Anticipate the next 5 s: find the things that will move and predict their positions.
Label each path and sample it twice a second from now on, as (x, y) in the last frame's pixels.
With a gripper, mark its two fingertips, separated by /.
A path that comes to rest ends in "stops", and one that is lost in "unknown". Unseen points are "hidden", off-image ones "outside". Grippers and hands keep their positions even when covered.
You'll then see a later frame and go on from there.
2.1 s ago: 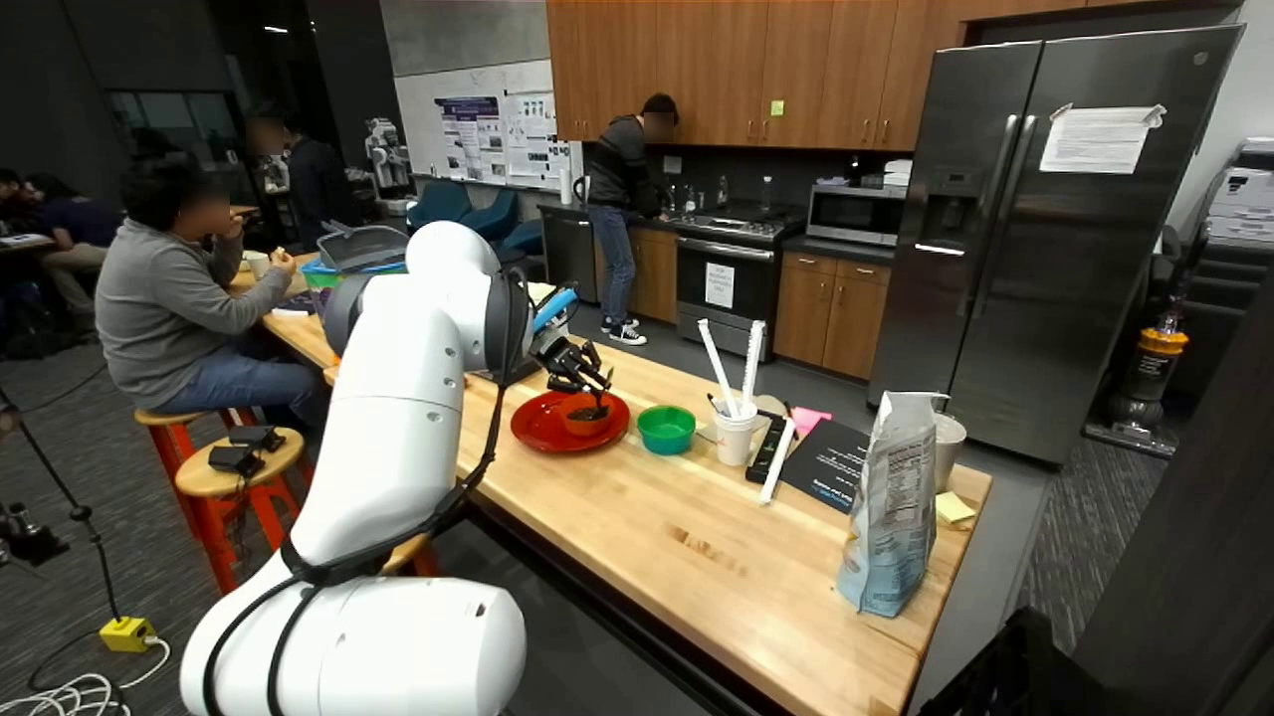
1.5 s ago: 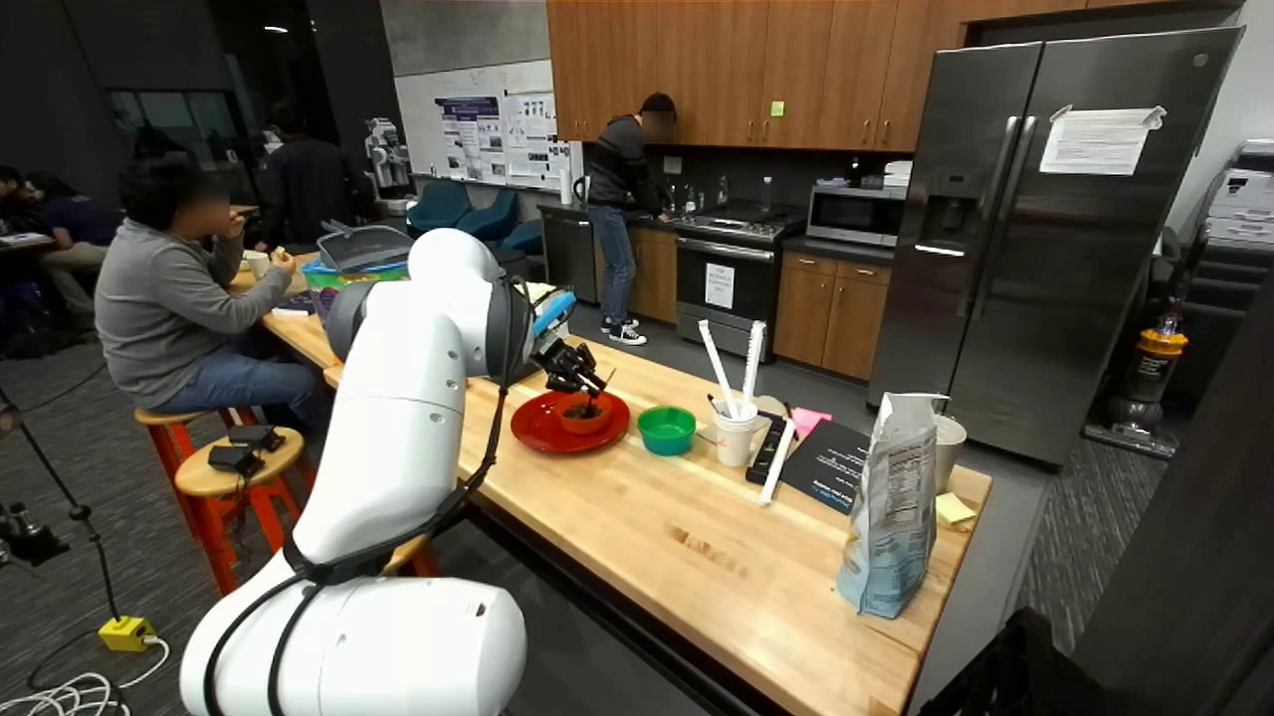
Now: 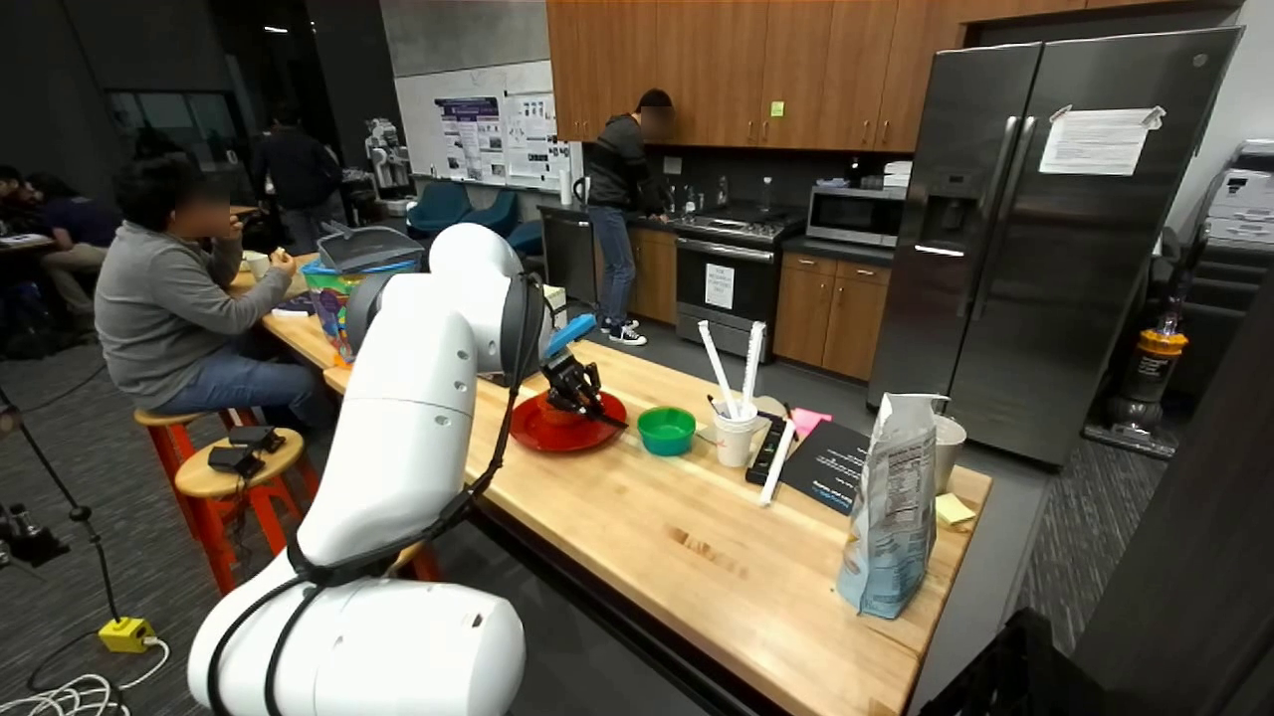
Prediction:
black spoon: (603, 416) (600, 395) (604, 369) (610, 353) (617, 347) (632, 347) (646, 357) (636, 376) (619, 384) (606, 385) (609, 362)
gripper: (604, 411)/(596, 417) (601, 390)/(593, 396) (605, 370)/(597, 376) (609, 344)/(601, 351) (620, 345)/(612, 351) (637, 346)/(629, 353) (652, 354)/(643, 361) (641, 375)/(631, 382) (625, 391)/(615, 398) (611, 386)/(601, 393) (611, 361)/(602, 368)

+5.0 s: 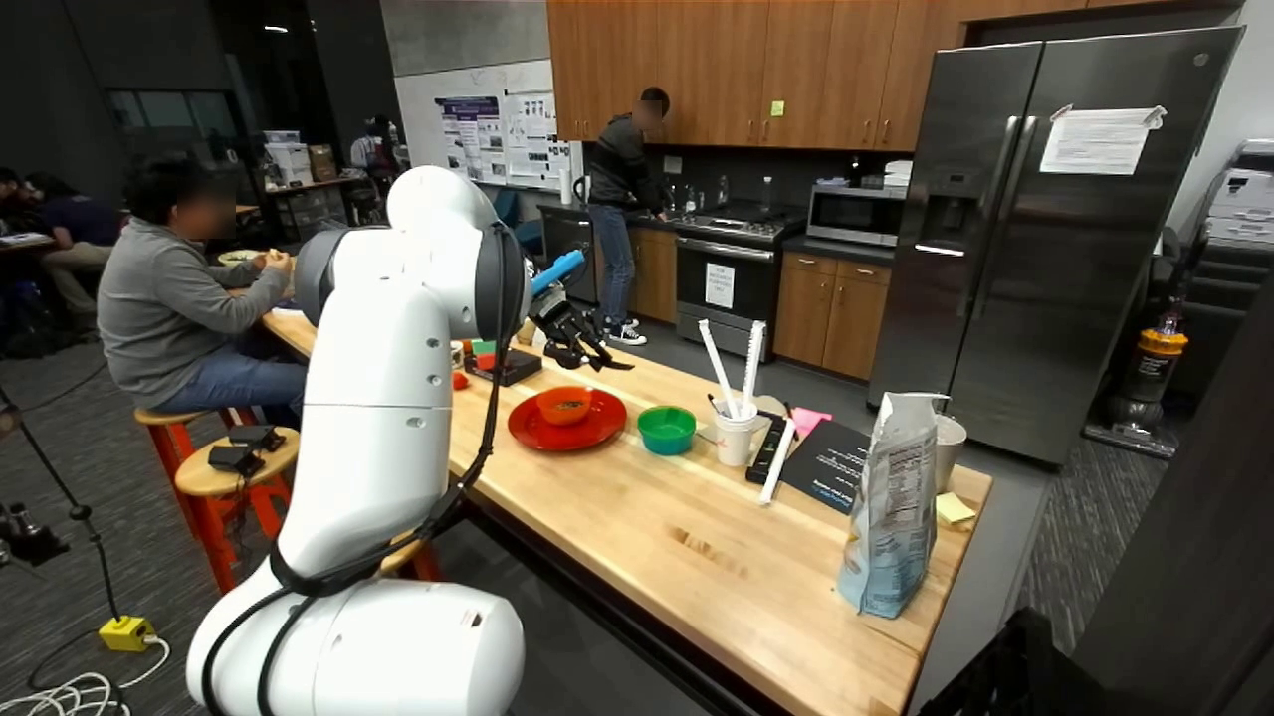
black spoon: (609, 362) (621, 371) (612, 386) stops
gripper: (611, 361)/(602, 368) (624, 370)/(615, 377) (619, 387)/(609, 393) stops

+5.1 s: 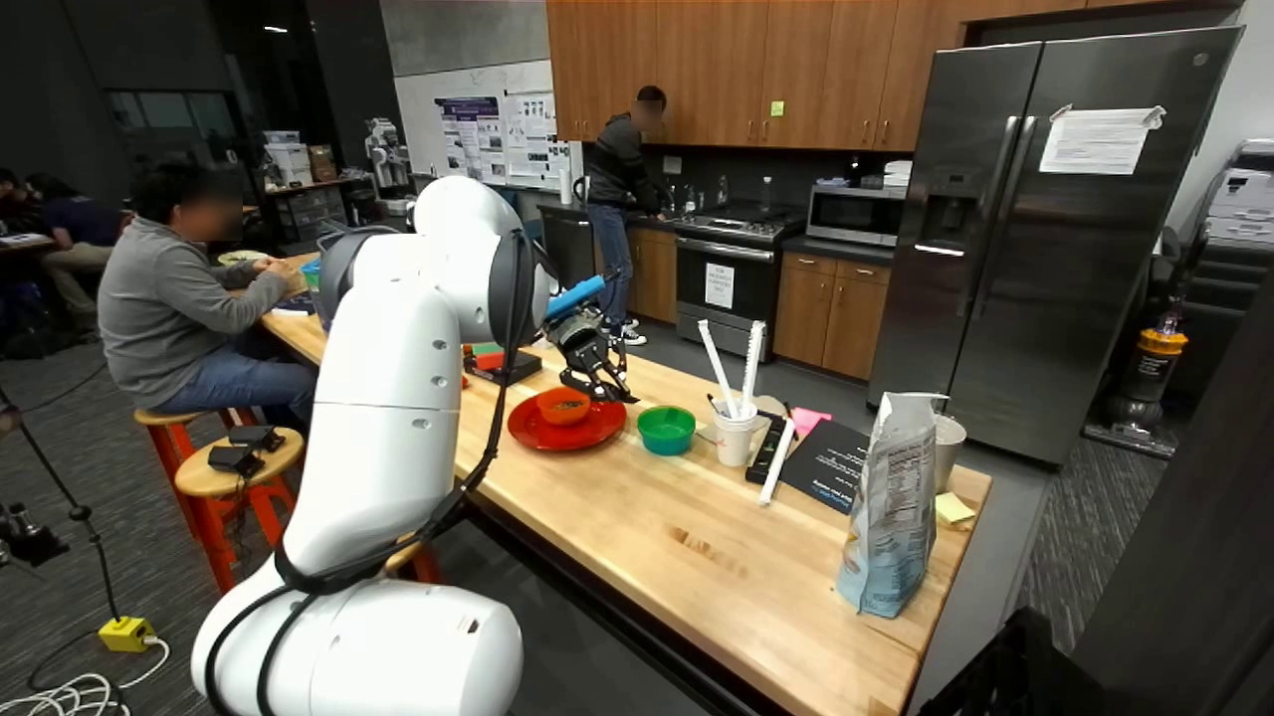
black spoon: (617, 394) (644, 396) (661, 400) (672, 402) (679, 405) (681, 408) (683, 410) (686, 409) (689, 402) (679, 388) (672, 381)
gripper: (629, 394)/(618, 401) (657, 395)/(646, 403) (674, 401)/(662, 408) (686, 404)/(674, 411) (692, 404)/(681, 411) (691, 409)/(680, 416) (694, 409)/(683, 416) (694, 409)/(683, 416) (702, 398)/(692, 407) (693, 381)/(685, 392) (685, 372)/(678, 384)

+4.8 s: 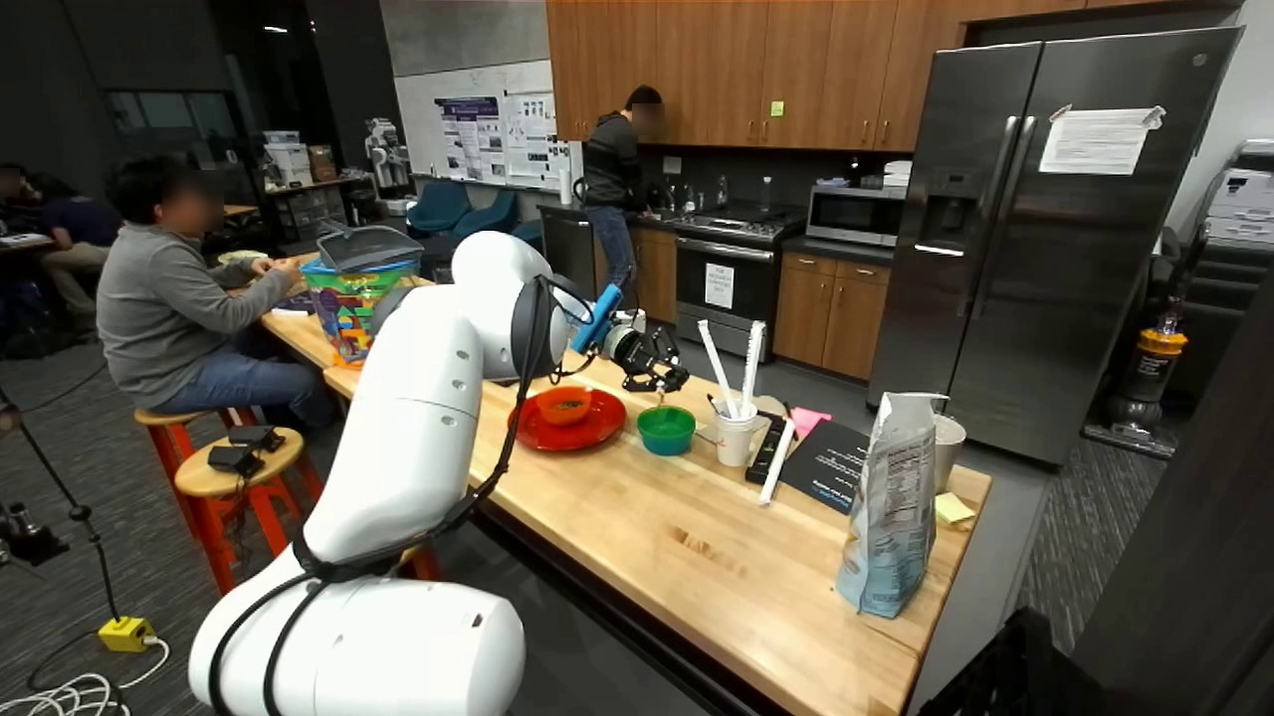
gripper: (687, 374)/(680, 385) (685, 371)/(679, 383) (689, 370)/(684, 383) (686, 355)/(683, 368) (679, 339)/(678, 352) (678, 341)/(677, 354) (678, 341)/(676, 354) (671, 372)/(667, 385) (674, 396)/(666, 407) (682, 392)/(674, 401) (681, 373)/(672, 382)

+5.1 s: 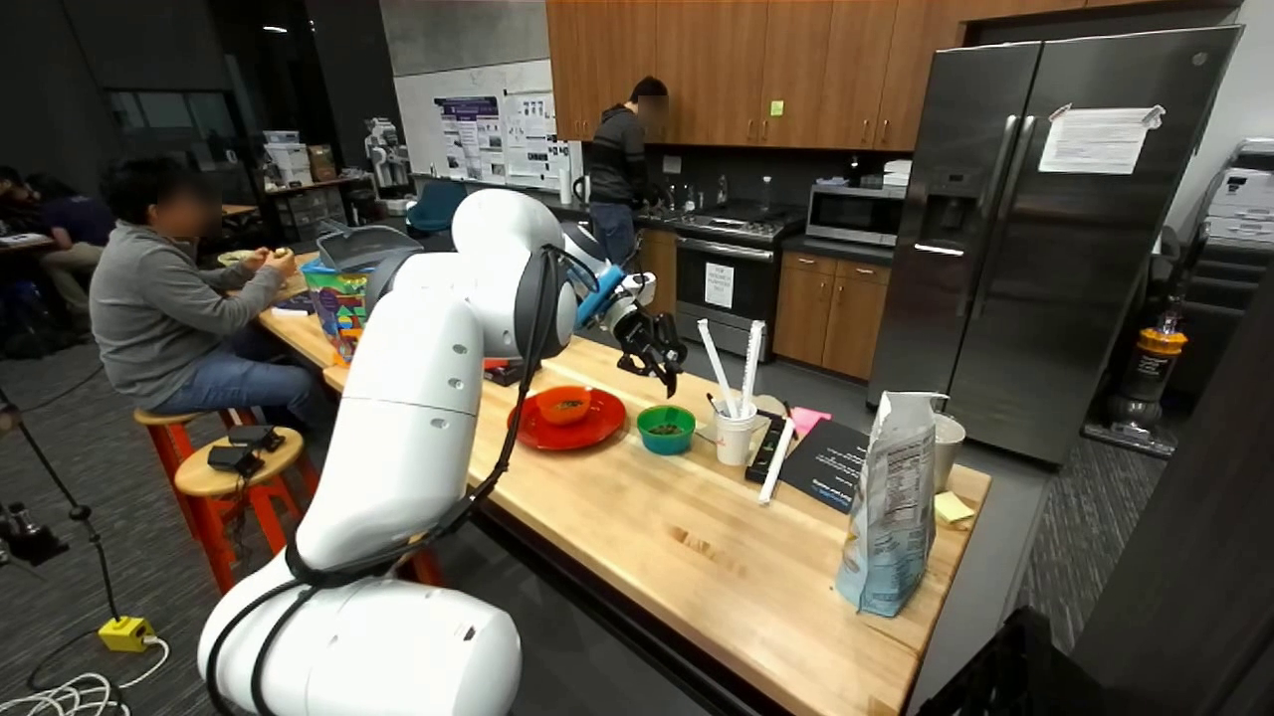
black spoon: (667, 380) (666, 388) (658, 393) (634, 396) (603, 403) (598, 410) (605, 414) (605, 406) (603, 404) (599, 407) (604, 396)
gripper: (680, 373)/(671, 383) (677, 384)/(668, 392) (670, 385)/(661, 393) (642, 388)/(632, 395) (608, 396)/(598, 402) (601, 406)/(591, 412) (611, 409)/(601, 415) (612, 398)/(603, 404) (610, 400)/(600, 405) (605, 410)/(595, 414) (614, 397)/(605, 403)

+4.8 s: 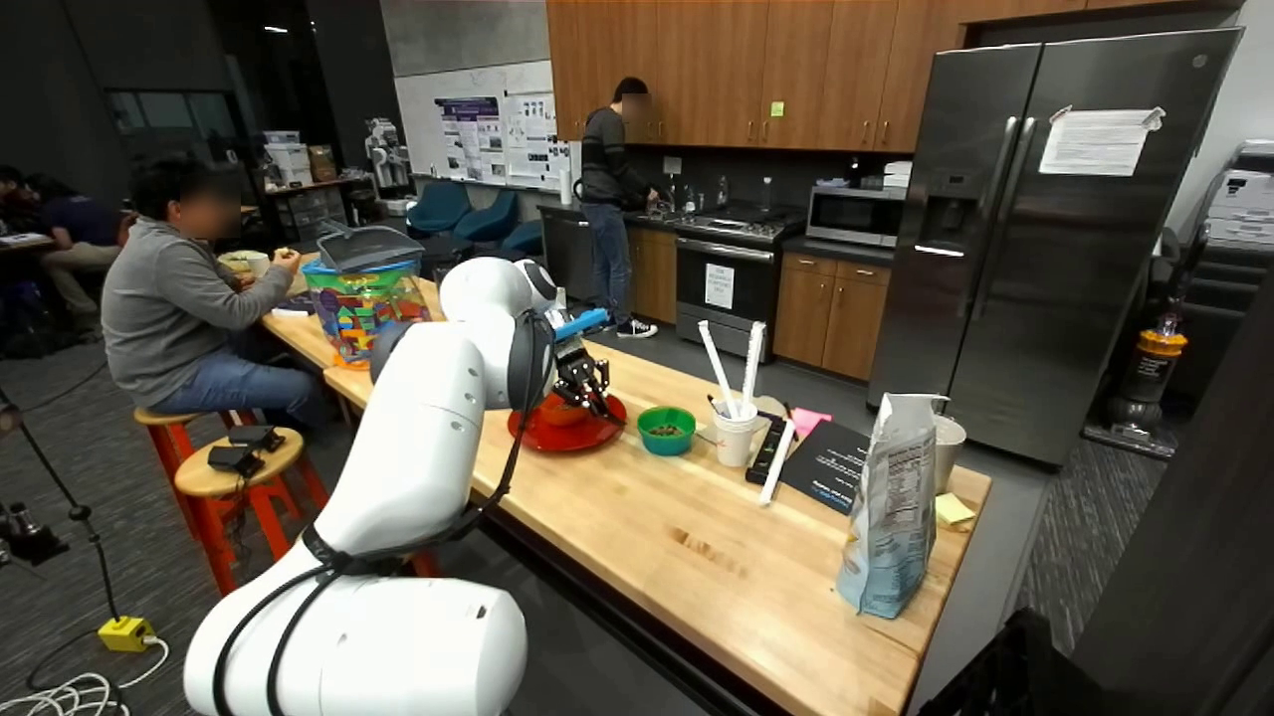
black spoon: (597, 406) (614, 382) (622, 376) (624, 379) (622, 383) (621, 388) (617, 398) (613, 406) stops
gripper: (608, 408)/(599, 414) (619, 378)/(611, 384) (625, 376)/(619, 381) (626, 375)/(620, 380) (622, 380)/(616, 385) (620, 386)/(613, 391) (618, 390)/(611, 395) (612, 404)/(606, 408) (613, 403)/(607, 408) (614, 403)/(605, 410) (614, 394)/(594, 411)

